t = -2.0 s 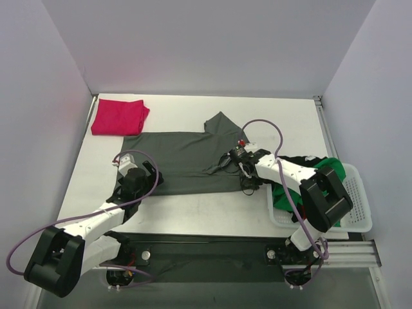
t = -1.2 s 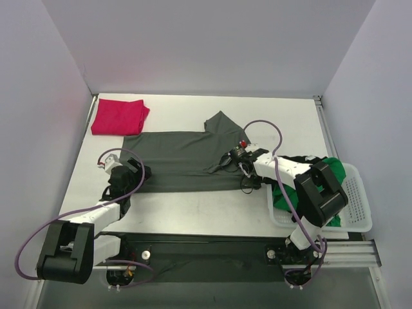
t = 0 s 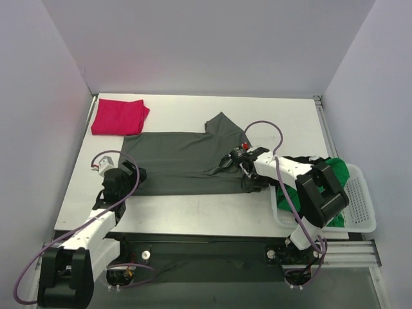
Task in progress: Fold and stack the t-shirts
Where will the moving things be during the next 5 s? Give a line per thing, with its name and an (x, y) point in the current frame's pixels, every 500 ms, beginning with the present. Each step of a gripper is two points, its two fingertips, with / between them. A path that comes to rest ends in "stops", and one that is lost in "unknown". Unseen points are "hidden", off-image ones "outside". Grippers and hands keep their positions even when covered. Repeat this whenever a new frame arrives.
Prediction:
left gripper: (112, 176)/(145, 174) (131, 178)/(169, 176) (122, 178)/(160, 176) (117, 180)/(154, 178) (115, 180)/(152, 178) (113, 180)/(149, 178) (112, 180)/(149, 178) (115, 181)/(152, 181) (121, 182)/(159, 182) stops
right gripper: (247, 190)/(260, 189) (249, 189)/(262, 188) (249, 191)/(262, 190) (250, 195)/(264, 194) (252, 191)/(265, 190) (252, 188)/(265, 187) (250, 188)/(265, 189) (238, 181)/(254, 185) (221, 173)/(238, 173) (210, 167)/(226, 167) (209, 167)/(226, 166)

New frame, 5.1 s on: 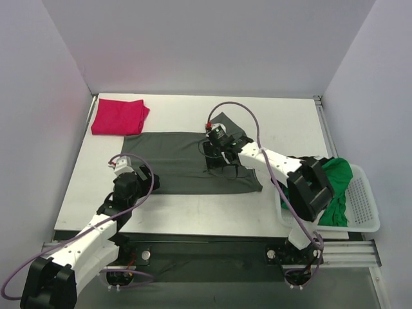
dark grey t-shirt: (190, 161) (190, 161) (192, 163) (198, 170) (202, 174) (200, 175) (199, 176) (197, 179) (195, 184) stops
left gripper: (120, 182)/(158, 182) (122, 181)/(162, 182) (121, 183)/(160, 184) (120, 187)/(159, 188) (122, 188)/(162, 189) (124, 187)/(164, 187) (126, 186)/(165, 185) (126, 187)/(165, 186) (124, 191)/(163, 190) (124, 191)/(163, 189) (121, 175)/(160, 174)
right gripper: (209, 167)/(226, 166) (215, 181)/(232, 179) (218, 189)/(235, 188) (223, 199)/(240, 198) (227, 205)/(245, 204) (226, 204)/(243, 203) (224, 203)/(242, 202) (222, 205)/(239, 204) (221, 211)/(239, 210) (225, 210)/(242, 209) (231, 169)/(246, 169)

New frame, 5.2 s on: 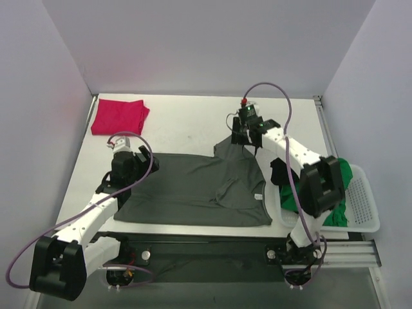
dark grey t-shirt: (195, 187) (195, 187) (195, 187) (195, 187) (195, 187) (195, 187) (195, 187) (195, 187) (196, 184) (197, 179) (198, 175)
left gripper: (119, 165)/(158, 165) (117, 165)/(155, 164) (114, 164)/(152, 163) (113, 158)/(146, 156) (115, 151)/(136, 145) (122, 154)/(135, 147) (126, 155)/(134, 150) (130, 154)/(134, 151) (131, 151)/(135, 148) (131, 147)/(135, 145) (131, 145)/(134, 143)
right gripper: (234, 143)/(247, 144) (230, 138)/(245, 138) (228, 134)/(242, 134) (231, 135)/(239, 135) (232, 135)/(238, 135) (232, 135)/(237, 135) (233, 135)/(237, 135) (235, 136)/(239, 136) (239, 137)/(243, 137) (242, 137)/(246, 138) (244, 140)/(248, 140)

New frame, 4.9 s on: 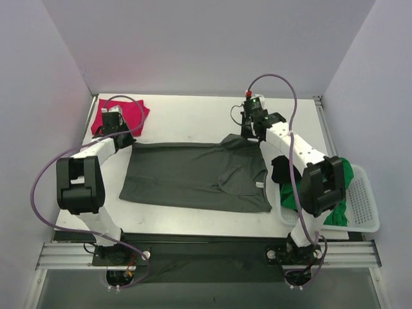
dark grey t-shirt: (198, 174) (196, 179) (195, 183) stops
left gripper: (131, 144)/(135, 142) (128, 151)/(131, 149) (125, 156)/(129, 154) (125, 163)/(128, 161) (124, 170)/(127, 168) (111, 167)/(134, 167) (103, 164)/(138, 166) stops
right gripper: (245, 137)/(248, 138) (245, 156)/(249, 156) (246, 172)/(250, 173) (244, 182)/(248, 183) (241, 188)/(245, 189) (235, 183)/(244, 185) (227, 182)/(242, 184) (221, 187)/(237, 188) (213, 194)/(230, 196) (210, 201)/(226, 203) (211, 201)/(227, 202)

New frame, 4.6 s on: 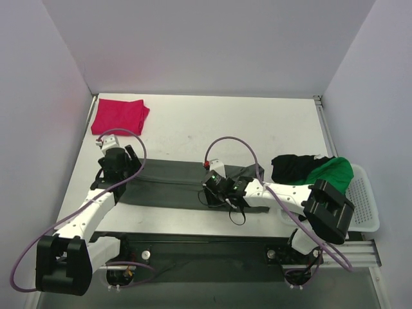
dark grey t-shirt: (193, 185) (193, 185) (193, 185) (193, 185) (193, 186) (193, 186) (194, 185) (196, 182) (197, 179) stops
left gripper: (104, 165)/(140, 166) (106, 164)/(142, 166) (108, 164)/(143, 165) (110, 163)/(145, 165) (114, 162)/(149, 163) (117, 161)/(153, 161) (116, 160)/(153, 159) (114, 160)/(151, 158) (112, 160)/(150, 157) (121, 157)/(158, 156) (134, 163)/(172, 162)
right gripper: (209, 203)/(226, 205) (212, 200)/(228, 201) (214, 197)/(230, 197) (217, 193)/(233, 193) (224, 186)/(238, 186) (236, 177)/(248, 177) (248, 169)/(258, 170) (251, 164)/(260, 166) (253, 160)/(262, 161) (238, 158)/(252, 159) (228, 174)/(244, 174)

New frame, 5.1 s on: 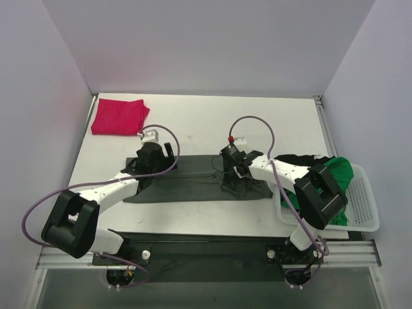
dark grey t-shirt: (198, 178) (198, 178) (198, 176) (201, 170) (202, 168) (202, 168) (205, 166) (209, 164) (216, 169) (221, 171) (224, 170)
left gripper: (138, 165)/(176, 165) (138, 167)/(176, 167) (134, 173)/(173, 173) (134, 173)/(173, 172) (135, 170)/(173, 169) (135, 174)/(172, 173) (142, 180)/(178, 182) (154, 186)/(187, 192) (172, 195)/(201, 207) (188, 202)/(212, 217) (193, 203)/(217, 220)
right gripper: (226, 180)/(243, 180) (222, 183)/(239, 183) (227, 173)/(244, 173) (230, 161)/(247, 160) (232, 160)/(249, 159) (235, 163)/(252, 161) (237, 154)/(254, 153) (236, 142)/(253, 141) (238, 141)/(255, 140) (239, 139)/(257, 139) (241, 137)/(259, 136)

